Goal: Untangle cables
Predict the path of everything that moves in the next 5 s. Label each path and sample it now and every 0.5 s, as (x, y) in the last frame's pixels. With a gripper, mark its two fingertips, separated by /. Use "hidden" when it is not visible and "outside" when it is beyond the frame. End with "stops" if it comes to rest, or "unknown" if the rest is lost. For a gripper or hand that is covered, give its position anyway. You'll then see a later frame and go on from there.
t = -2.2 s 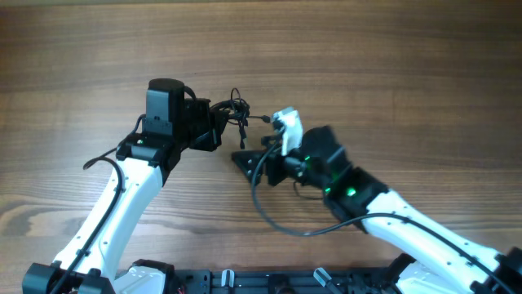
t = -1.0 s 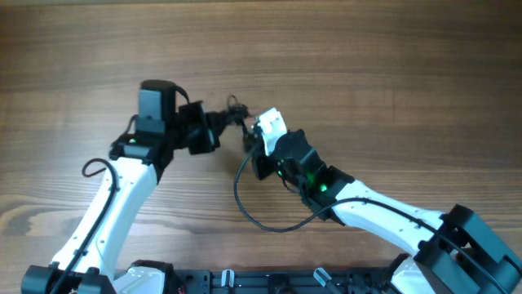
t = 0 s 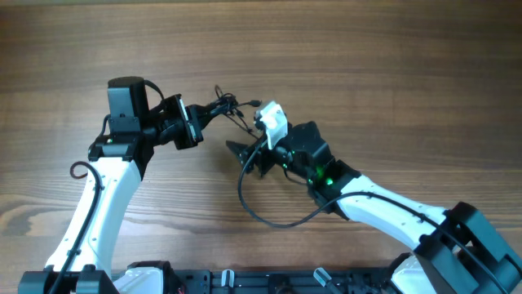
thin black cable: (230, 109) (227, 111) (220, 115) (214, 101) (249, 102) (259, 107) (253, 113) (252, 122) (261, 133) (265, 142) (255, 138)
black USB cable: (228, 105) (223, 104) (215, 104) (208, 96) (250, 97) (261, 104) (256, 110) (254, 120) (263, 131) (268, 139) (257, 135)
black USB cable: (232, 105) (227, 104) (219, 103) (210, 96) (252, 99) (262, 105) (258, 112) (256, 122) (265, 132) (269, 140) (259, 136)
robot's left gripper: (218, 111)/(218, 111) (233, 120)/(233, 119) (210, 112)/(210, 111) (204, 100)/(204, 100) (253, 106)/(253, 105) (230, 111)/(246, 92) (220, 114)/(235, 94) (218, 124)/(234, 99) (217, 115)/(243, 111) (239, 120)/(255, 135) (260, 135)/(260, 135)
robot's right gripper: (229, 141)/(255, 118) (242, 123)/(250, 116) (247, 161)/(248, 161) (251, 132)/(270, 126) (252, 117)/(259, 126) (266, 116)/(267, 116) (259, 125)/(260, 125) (266, 124)/(266, 124) (271, 142)/(272, 142) (276, 148)/(277, 148) (274, 149)/(274, 149)

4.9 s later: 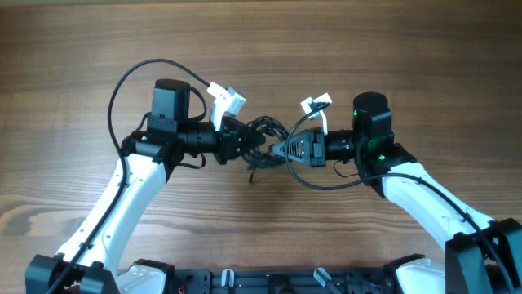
thin black cable: (263, 145) (225, 111) (226, 115) (234, 116) (236, 116) (230, 123) (232, 132) (219, 135) (223, 140) (220, 147) (226, 140)
black USB cable: (265, 142) (226, 107) (227, 109) (235, 109) (235, 107) (217, 103) (219, 109) (228, 115) (235, 122) (232, 131) (238, 124)
black USB cable: (267, 143) (228, 109) (229, 110) (237, 110) (237, 108) (219, 104) (220, 110) (230, 116) (237, 123) (235, 128) (241, 125)
robot's left gripper: (262, 137)/(263, 138) (219, 101)/(220, 101) (211, 107)/(211, 106) (225, 111)/(225, 111) (220, 97)/(220, 97) (205, 94)/(205, 94) (215, 100)/(215, 100) (222, 105)/(222, 105) (236, 111)/(237, 111) (223, 104)/(223, 104) (226, 120)/(235, 121)
robot's right gripper: (274, 149)/(274, 149) (272, 156)/(284, 152) (219, 169)/(241, 150) (208, 157)/(224, 139) (217, 154)/(218, 154) (256, 135)/(256, 135) (301, 123)/(312, 122) (260, 144)/(270, 136) (247, 128)/(248, 128) (245, 142)/(245, 141) (255, 131)/(255, 131)

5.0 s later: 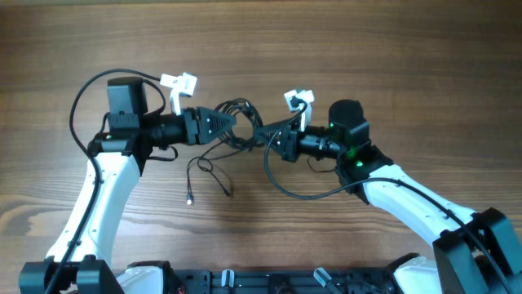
thin black cable: (226, 140) (237, 137) (232, 163) (232, 163) (232, 163) (234, 163) (260, 163) (257, 163) (232, 164) (254, 152) (276, 139)
black USB cable: (238, 124) (250, 121) (259, 156) (257, 155) (256, 155) (259, 155) (280, 155) (276, 154) (253, 154) (264, 135) (275, 116)
black USB cable: (241, 125) (251, 122) (263, 153) (261, 152) (259, 151) (262, 152) (283, 152) (279, 152) (255, 153) (265, 133) (274, 113)
robot's left gripper: (226, 120)/(235, 121) (250, 137)/(251, 137) (248, 131)/(256, 136) (237, 131)/(250, 130) (221, 136)/(241, 125) (224, 135)/(241, 126) (222, 136)/(242, 125) (216, 135)/(237, 124) (213, 138)/(234, 127) (199, 129)/(220, 115) (247, 128)/(260, 134)
robot's right gripper: (255, 131)/(255, 131) (265, 126)/(266, 125) (328, 107)/(328, 107) (288, 133)/(293, 134) (264, 156)/(269, 152) (252, 157)/(260, 153) (278, 140)/(291, 144) (262, 156)/(276, 160) (239, 142)/(239, 142) (262, 104)/(262, 104) (274, 104)/(274, 104)

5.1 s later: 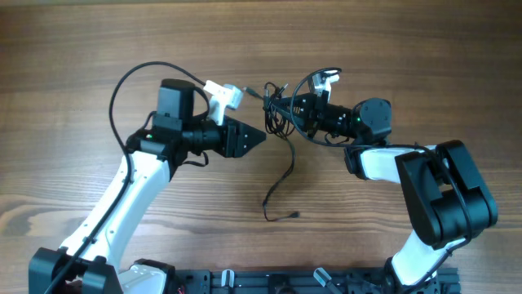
thin black cable: (279, 137) (280, 137) (276, 133) (249, 146) (250, 149) (278, 139) (299, 131) (299, 133) (304, 135) (314, 130) (324, 123)
black USB cable: (277, 114) (277, 115) (277, 110) (241, 126) (244, 131) (278, 122) (299, 114) (298, 116) (304, 118) (315, 116) (327, 115)
black USB cable: (276, 110) (276, 113) (279, 107) (250, 122) (251, 127) (282, 118) (303, 110) (302, 113) (308, 114) (319, 114) (331, 114)
robot's left gripper: (251, 130)/(264, 136) (253, 124)/(265, 131) (266, 122)/(267, 122) (224, 126)/(224, 126) (231, 120)/(231, 120) (217, 106)/(217, 106) (168, 106)/(185, 104) (264, 134)/(290, 144) (284, 120)/(304, 131) (278, 99)/(279, 100) (178, 84)/(178, 84)
robot's right gripper: (274, 105)/(274, 105) (274, 108)/(274, 108) (274, 109)/(274, 109) (273, 112)/(276, 114) (237, 137)/(250, 128) (283, 112)/(283, 112) (305, 115)/(305, 116) (301, 120)/(301, 120) (298, 124)/(298, 124) (299, 127)/(299, 127) (342, 122)/(342, 122)

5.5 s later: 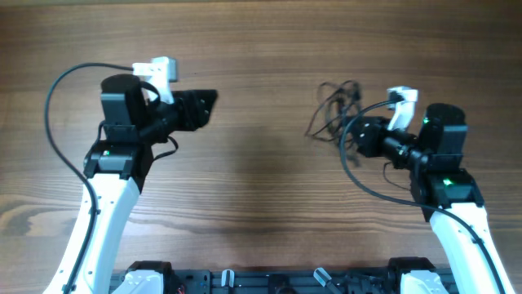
thin black cable: (334, 117) (312, 127) (284, 130) (251, 122) (233, 126) (227, 122) (179, 110) (151, 116) (123, 113) (100, 99) (77, 89)
black USB cable: (340, 114) (322, 124) (312, 131) (297, 126) (262, 124) (267, 117) (303, 96) (344, 115) (370, 135) (358, 146) (349, 154)
black USB cable: (344, 114) (326, 125) (321, 132) (313, 123) (275, 117) (282, 111) (351, 84) (358, 103) (359, 122) (353, 127) (349, 131)
robot's left gripper: (191, 93)/(211, 92) (257, 112)/(289, 129) (235, 111)/(235, 111) (150, 102)/(150, 102) (201, 99)/(201, 99) (212, 101)/(212, 101) (85, 116)/(85, 116) (45, 138)/(45, 138) (80, 58)/(80, 58) outside (28, 68)/(51, 49)
robot's right gripper: (346, 119)/(347, 119) (317, 135)/(318, 135) (339, 130)/(340, 130) (400, 116)/(422, 125) (278, 111)/(306, 100) (266, 114)/(268, 114) (439, 66)/(439, 66) (489, 109)/(489, 109) (356, 104)/(357, 104) (320, 127)/(321, 127) (314, 127)/(321, 129)

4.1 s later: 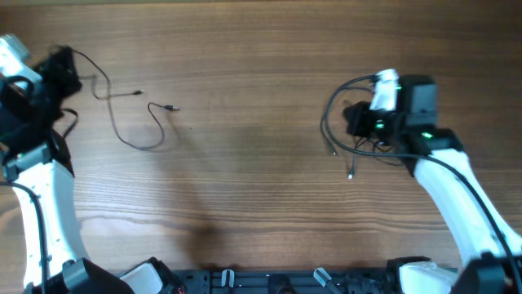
thin black cable: (120, 107) (97, 97) (75, 89) (64, 88) (55, 87) stops
black USB cable: (365, 140) (357, 147) (349, 153) (347, 152) (344, 151) (346, 150) (341, 147) (308, 128) (291, 122) (274, 104) (295, 148)
black USB cable: (356, 124) (352, 128) (349, 131) (349, 130) (352, 127) (355, 127) (354, 128) (339, 131) (331, 133) (354, 123) (388, 146)
robot's left gripper: (68, 49)/(68, 49) outside (29, 74)/(53, 48) (72, 44)/(99, 15) (264, 117)/(295, 107) (309, 157)/(330, 150) (322, 157)/(322, 157) (262, 96)/(262, 96) (255, 85)/(255, 85) (154, 56)/(154, 56) outside
robot's right gripper: (344, 112)/(345, 112) (320, 127)/(322, 127) (312, 126)/(323, 130) (302, 112)/(332, 119) (380, 120)/(411, 147) (392, 130)/(423, 160) (392, 135)/(423, 165) (336, 135)/(369, 149) (327, 121)/(355, 138) (377, 131)/(377, 132) (444, 135)/(445, 136)

